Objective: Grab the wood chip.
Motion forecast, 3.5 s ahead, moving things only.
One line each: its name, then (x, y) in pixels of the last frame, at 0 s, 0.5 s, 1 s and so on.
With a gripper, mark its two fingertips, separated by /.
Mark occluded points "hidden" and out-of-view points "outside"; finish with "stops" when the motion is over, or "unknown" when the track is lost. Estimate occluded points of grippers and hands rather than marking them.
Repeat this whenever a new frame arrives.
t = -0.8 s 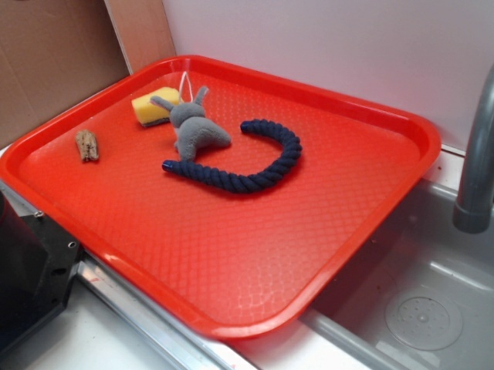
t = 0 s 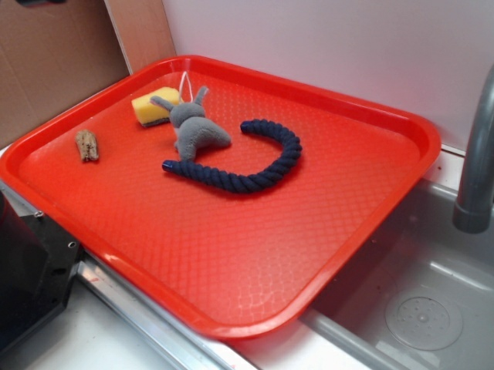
brown wood chip: (87, 146) (87, 146) (87, 146) (87, 146) (87, 146) (91, 122) (95, 98) (98, 79)
robot's right gripper: outside/(53, 4) (27, 69)/(94, 50) (44, 109)/(104, 92) (54, 137)/(110, 121) (74, 155)/(119, 140) (81, 150)/(109, 140) (88, 125)/(119, 121) (115, 76)/(144, 80)

